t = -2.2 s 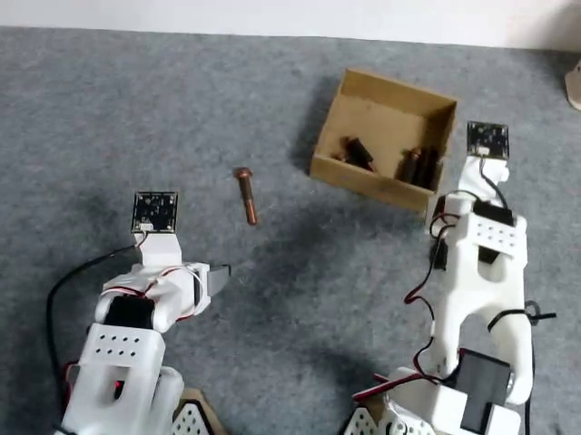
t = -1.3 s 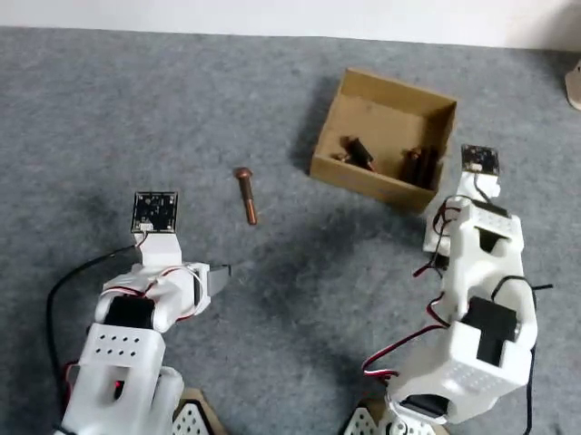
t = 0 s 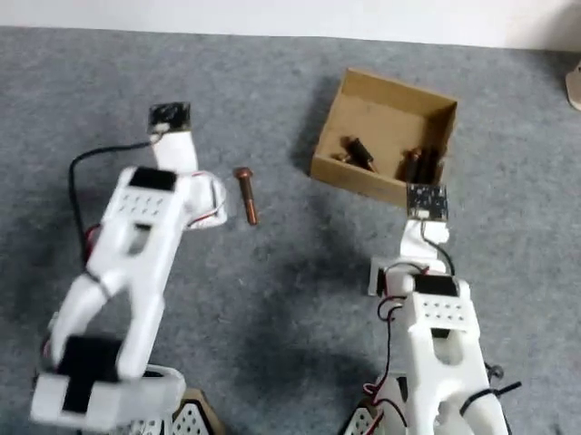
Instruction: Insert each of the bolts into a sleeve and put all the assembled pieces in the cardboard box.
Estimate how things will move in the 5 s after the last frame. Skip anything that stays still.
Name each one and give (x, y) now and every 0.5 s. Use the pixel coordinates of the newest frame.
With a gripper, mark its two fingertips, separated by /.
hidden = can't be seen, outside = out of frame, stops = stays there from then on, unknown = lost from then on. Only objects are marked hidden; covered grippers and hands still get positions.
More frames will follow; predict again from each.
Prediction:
copper bolt: (247, 195) (247, 195) (247, 195) (240, 202) (246, 204) (262, 190) (280, 182) (294, 186) (303, 198) (309, 204) (333, 220)
black sleeve: hidden hidden hidden (375, 269) (364, 270) (343, 257) (321, 252) (314, 249) (318, 240) (319, 236) (337, 234)
left gripper: (191, 201)/(224, 203) (225, 187)/(258, 190) (232, 191)/(264, 195) (235, 198)/(247, 199) (240, 202)/(253, 203) (255, 193)/(269, 195) (274, 183)/(289, 185) (288, 186)/(304, 188) (299, 198)/(314, 199) (306, 202)/(322, 204) (315, 214)/(343, 223)
right gripper: (398, 284)/(418, 285) (398, 285)/(418, 286) (392, 275)/(412, 277) (365, 261)/(387, 260) (353, 263)/(375, 260) (333, 247)/(353, 241) (310, 240)/(328, 232) (304, 238)/(320, 230) (309, 229)/(325, 223) (311, 225)/(327, 219) (326, 217)/(348, 215)

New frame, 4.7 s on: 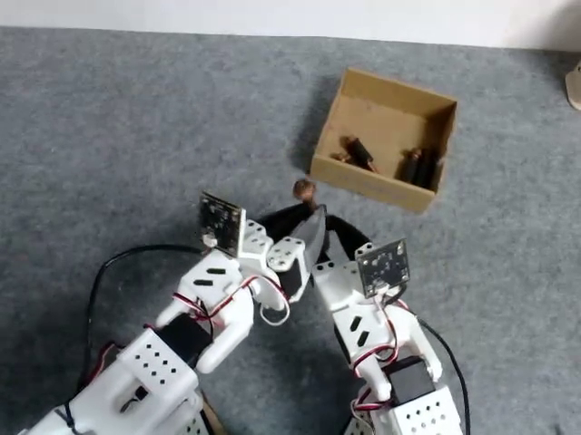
copper bolt: (310, 208) (348, 228) (356, 227) (374, 224) (381, 221) (401, 175) (411, 153) (405, 169) (391, 165) (386, 163) (386, 163)
black sleeve: (320, 233) (348, 235) (356, 233) (373, 230) (376, 235) hidden hidden hidden (387, 169) stops
left gripper: (308, 205)/(324, 207) (320, 219)/(356, 235) (291, 209)/(331, 223) (223, 240)/(259, 244) (206, 268)/(229, 271) (205, 270)/(225, 273) (205, 272)/(223, 275) (205, 272)/(223, 275) (205, 275)/(221, 278) (196, 278)/(212, 281) (176, 286)/(192, 287)
right gripper: (312, 221)/(329, 216) (336, 214)/(361, 214) (344, 213)/(369, 213) (362, 210)/(385, 210) (371, 209)/(395, 210) (391, 168)/(413, 169) (400, 151)/(422, 153) (393, 170)/(418, 173) (390, 214)/(414, 216) (383, 262)/(406, 263) (372, 268)/(393, 269)

